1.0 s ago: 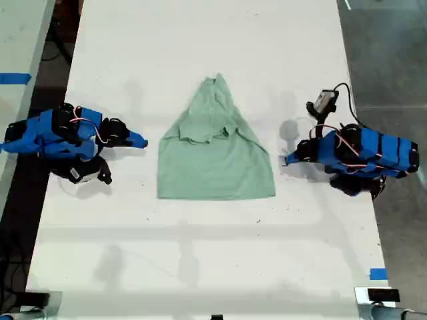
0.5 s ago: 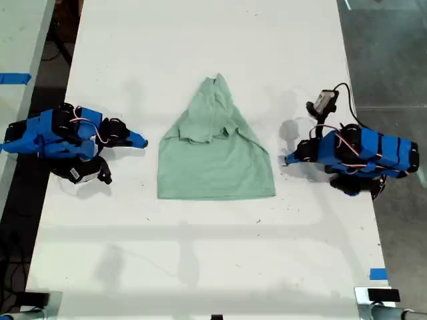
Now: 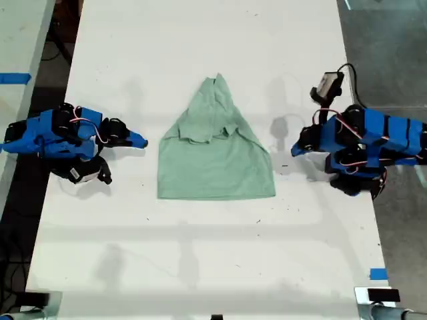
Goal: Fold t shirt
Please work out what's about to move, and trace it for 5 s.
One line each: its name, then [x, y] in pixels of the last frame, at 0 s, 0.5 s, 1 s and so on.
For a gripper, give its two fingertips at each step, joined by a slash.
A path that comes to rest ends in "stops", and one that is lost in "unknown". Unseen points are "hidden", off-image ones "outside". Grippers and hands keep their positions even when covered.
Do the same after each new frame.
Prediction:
green t-shirt: [215, 152] [215, 152] [215, 152] [217, 153] [210, 151] [205, 151] stops
robot's right gripper: [295, 154]/[295, 154] [280, 166]/[274, 166] [274, 170]/[267, 169] [274, 169]/[273, 169] [245, 165]/[244, 165] [228, 176]/[222, 177] [235, 166]/[224, 169] [277, 160]/[275, 160] [289, 167]/[288, 167] stops

